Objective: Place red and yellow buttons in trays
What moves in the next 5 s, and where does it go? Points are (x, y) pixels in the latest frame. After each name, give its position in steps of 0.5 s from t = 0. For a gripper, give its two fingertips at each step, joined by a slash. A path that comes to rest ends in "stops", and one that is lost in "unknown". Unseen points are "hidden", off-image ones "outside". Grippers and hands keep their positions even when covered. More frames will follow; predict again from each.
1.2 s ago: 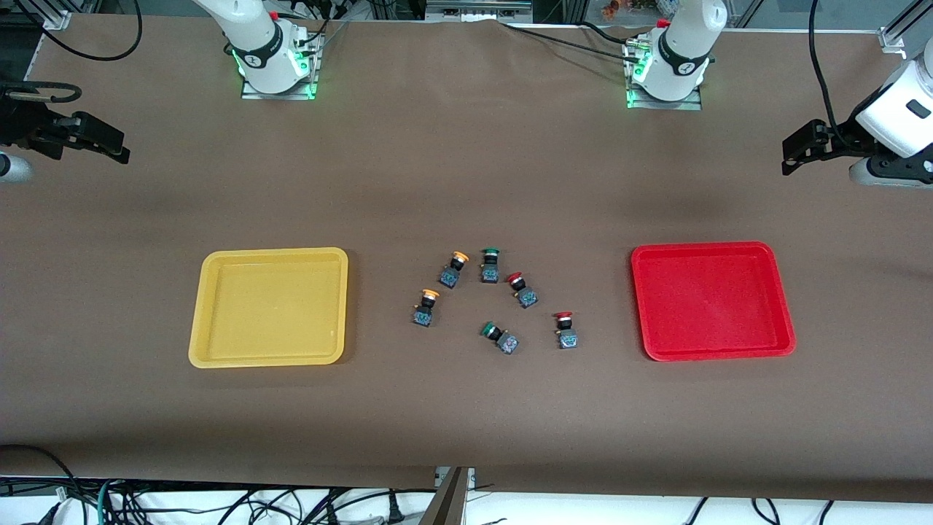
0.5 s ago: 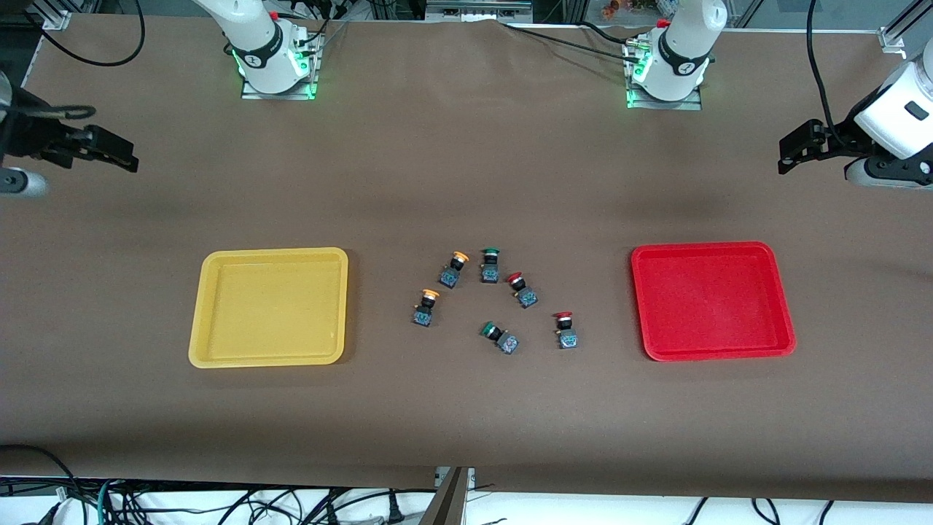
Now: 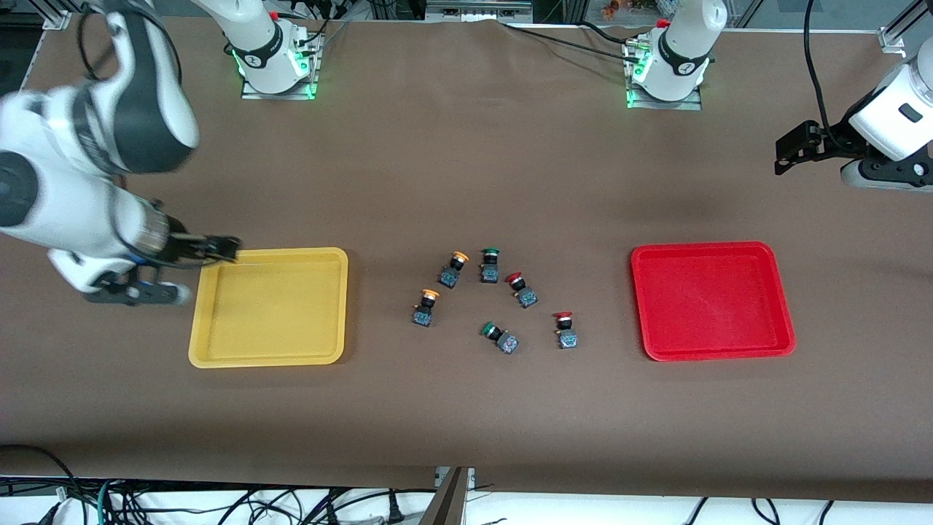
yellow push button: (426, 306) (426, 306) (426, 306) (426, 306) (426, 306) (364, 313) (274, 313) (237, 309) stops
red push button: (566, 330) (566, 330) hidden hidden hidden hidden (676, 303) hidden hidden (676, 303) (676, 303)
robot's left gripper: (778, 170)/(838, 175) (697, 228)/(749, 236) (598, 337)/(641, 339) (552, 344)/(592, 347) (553, 336)/(585, 341) (580, 329)/(599, 332) (688, 309)/(709, 315) (665, 302)/(696, 313) (584, 310)/(626, 307) (503, 311)/(539, 299) (515, 301)/(534, 294)
robot's right gripper: (175, 254)/(227, 256) (306, 295)/(349, 304) (377, 305)/(415, 315) (395, 310)/(432, 319) (412, 313)/(429, 317) (375, 323)/(392, 325) (257, 323)/(276, 323) (216, 315)/(238, 315) (305, 298)/(344, 304) (401, 279)/(436, 293) (430, 270)/(460, 283)

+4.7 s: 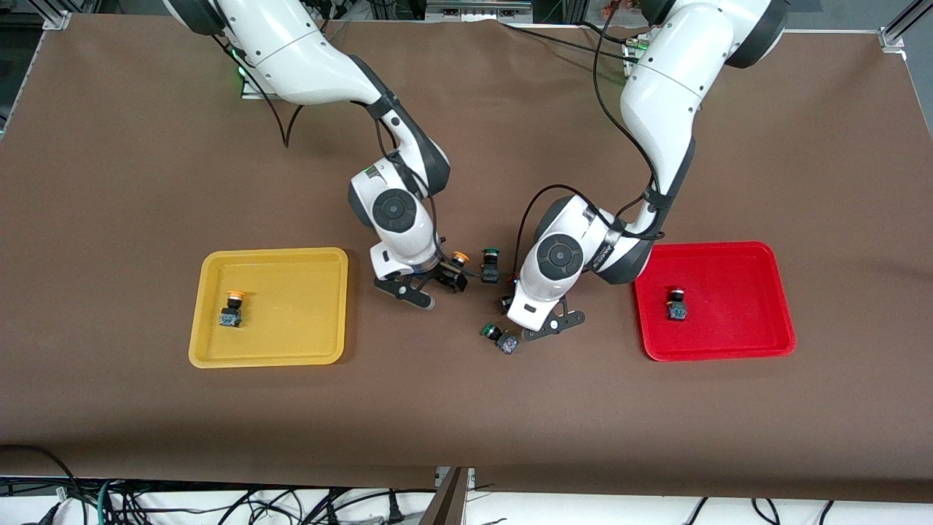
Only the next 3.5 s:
yellow push button: (453, 270) (453, 270) (396, 286) (312, 302) (300, 305) stops
red push button: hidden hidden (602, 285) (721, 288) (713, 302) stops
robot's left gripper: (509, 308)/(540, 298) (516, 297)/(532, 292) (600, 294)/(619, 291) (719, 296)/(738, 299) (708, 305)/(735, 312) (757, 268)/(813, 280) (787, 165)/(852, 177) (786, 179)/(850, 187)
robot's right gripper: (420, 274)/(453, 289) (437, 274)/(456, 282) (381, 298)/(397, 303) (302, 311)/(319, 313) (273, 306)/(308, 308) (180, 274)/(228, 272) (81, 194)/(140, 194) (50, 155)/(113, 157)

